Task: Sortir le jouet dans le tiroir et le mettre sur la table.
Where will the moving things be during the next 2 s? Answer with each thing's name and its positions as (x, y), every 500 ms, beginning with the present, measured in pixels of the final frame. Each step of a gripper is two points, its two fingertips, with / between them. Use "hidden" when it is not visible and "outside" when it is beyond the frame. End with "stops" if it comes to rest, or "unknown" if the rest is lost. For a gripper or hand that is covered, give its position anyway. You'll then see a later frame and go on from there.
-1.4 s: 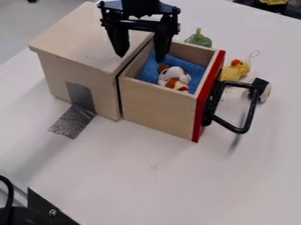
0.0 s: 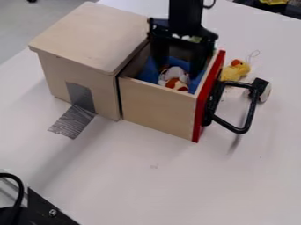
brown and white plush dog: (174, 80) (174, 80) (176, 79) (176, 53) (135, 30)
black robot gripper: (160, 70)/(193, 79) (161, 78)/(191, 88) (167, 78)/(188, 85) (168, 48)/(184, 54) (125, 25)/(139, 29)

